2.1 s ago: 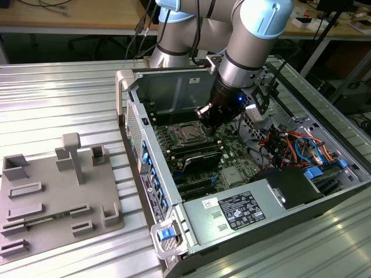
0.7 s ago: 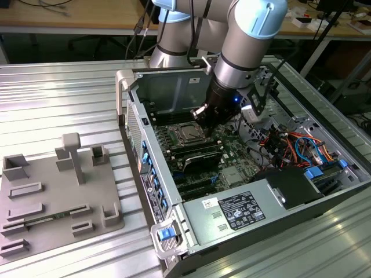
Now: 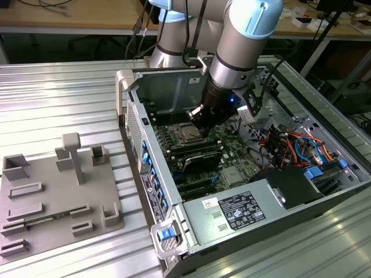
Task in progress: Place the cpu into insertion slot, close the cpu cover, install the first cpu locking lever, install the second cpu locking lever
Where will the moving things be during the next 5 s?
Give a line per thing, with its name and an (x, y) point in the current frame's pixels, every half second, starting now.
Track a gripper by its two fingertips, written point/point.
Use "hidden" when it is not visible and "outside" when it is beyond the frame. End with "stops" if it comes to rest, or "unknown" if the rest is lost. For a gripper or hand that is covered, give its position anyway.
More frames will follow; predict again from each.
gripper: (206, 132)/(205, 132) (204, 132)/(204, 132) (204, 132)/(204, 132) (204, 132)/(203, 132) (202, 133)/(202, 133) (199, 133)/(199, 134) (197, 134)/(196, 134) (195, 135)/(194, 135) (193, 136)/(193, 136) stops

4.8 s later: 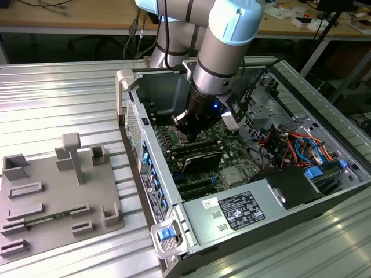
gripper: (193, 137)/(193, 137) (192, 137)/(192, 137) (192, 137)/(191, 138) (190, 138)/(190, 138) (188, 139)/(188, 139) (186, 141)/(186, 141) stops

